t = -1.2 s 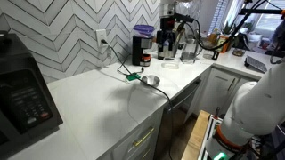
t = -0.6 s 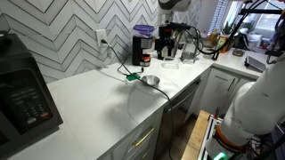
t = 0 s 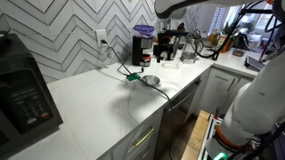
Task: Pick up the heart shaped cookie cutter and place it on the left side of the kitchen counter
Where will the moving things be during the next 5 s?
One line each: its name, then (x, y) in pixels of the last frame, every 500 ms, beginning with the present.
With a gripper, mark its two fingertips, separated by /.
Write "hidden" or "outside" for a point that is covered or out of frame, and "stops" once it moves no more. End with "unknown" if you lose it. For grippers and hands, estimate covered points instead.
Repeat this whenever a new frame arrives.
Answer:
gripper: (169, 61)/(159, 63) (158, 53)/(149, 55) (154, 51)/(147, 57) (156, 57)/(150, 64) (156, 56)/(149, 63) (154, 54)/(147, 61) (149, 56)/(142, 62) (147, 56)/(140, 62) (145, 59)/(141, 63) (145, 62)/(144, 63) (143, 64)/(143, 65)

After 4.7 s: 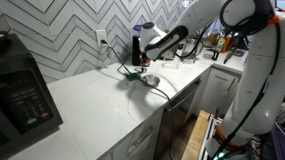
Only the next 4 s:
red heart-shaped cookie cutter: (144, 59) (140, 55) (132, 62) (123, 70) (112, 84) (100, 98) (90, 99) (84, 104) (85, 109)
gripper: (144, 64)/(144, 65) (142, 63)/(142, 64) (133, 68)/(134, 69) (130, 73)/(131, 74) (117, 92)/(118, 93) (112, 108)/(114, 109) (100, 102)/(102, 103) (95, 109)/(97, 110) (85, 104)/(92, 108)

